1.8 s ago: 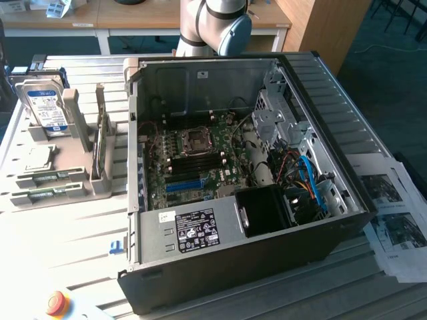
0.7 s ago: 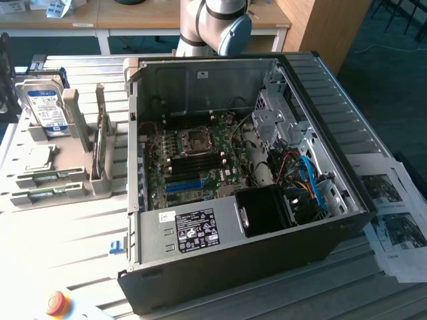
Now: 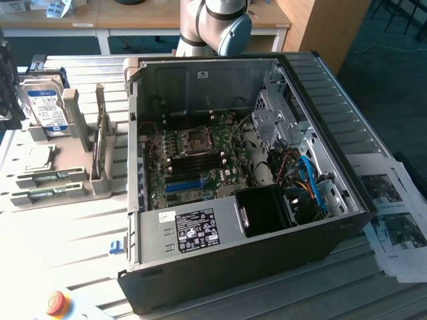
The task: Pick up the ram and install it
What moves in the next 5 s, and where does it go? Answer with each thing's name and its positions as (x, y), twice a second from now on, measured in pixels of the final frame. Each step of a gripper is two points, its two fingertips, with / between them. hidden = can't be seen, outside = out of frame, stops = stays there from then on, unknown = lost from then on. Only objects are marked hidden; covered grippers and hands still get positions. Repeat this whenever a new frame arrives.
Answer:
black two-finger gripper: (15, 128)/(17, 123) (17, 132)/(19, 127) (19, 137)/(21, 132) (22, 142)/(24, 137) (24, 146)/(26, 141) (26, 150)/(28, 145) (28, 154)/(30, 149) (30, 157)/(32, 153) (32, 161)/(34, 156) (34, 164)/(36, 159) (35, 166)/(37, 162)

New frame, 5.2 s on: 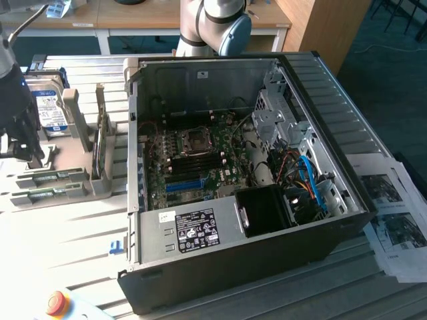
black two-finger gripper: (35, 167)/(37, 163) (37, 171)/(39, 166) (38, 172)/(40, 168) (39, 173)/(41, 168) (39, 173)/(41, 169) (38, 175)/(40, 170) (36, 179)/(39, 174) (36, 185)/(38, 180) (37, 186)/(39, 182) stops

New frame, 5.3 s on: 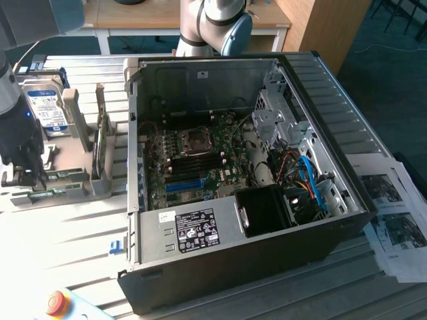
black two-finger gripper: (39, 190)/(41, 185) (40, 191)/(42, 186) (41, 191)/(43, 187) (41, 191)/(43, 187) (44, 191)/(45, 187) (46, 191)/(47, 187) (48, 191)/(50, 187) (50, 191)/(52, 186) (52, 191)/(54, 186) stops

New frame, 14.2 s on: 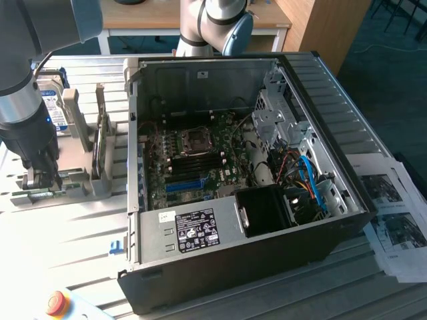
green RAM stick: (47, 192) (47, 192) (47, 192) (47, 192) (47, 192) (46, 190) (45, 187) (43, 183) (40, 179) (37, 175) (34, 171)
black two-finger gripper: (55, 191)/(55, 188) (55, 190)/(55, 188) (55, 190)/(55, 188) (55, 190)/(55, 188) (55, 190)/(55, 188) (54, 188)/(54, 186) (52, 185)/(53, 183) (50, 181)/(51, 179) (48, 177)/(49, 175) (46, 173)/(46, 171) (43, 169)/(43, 167)

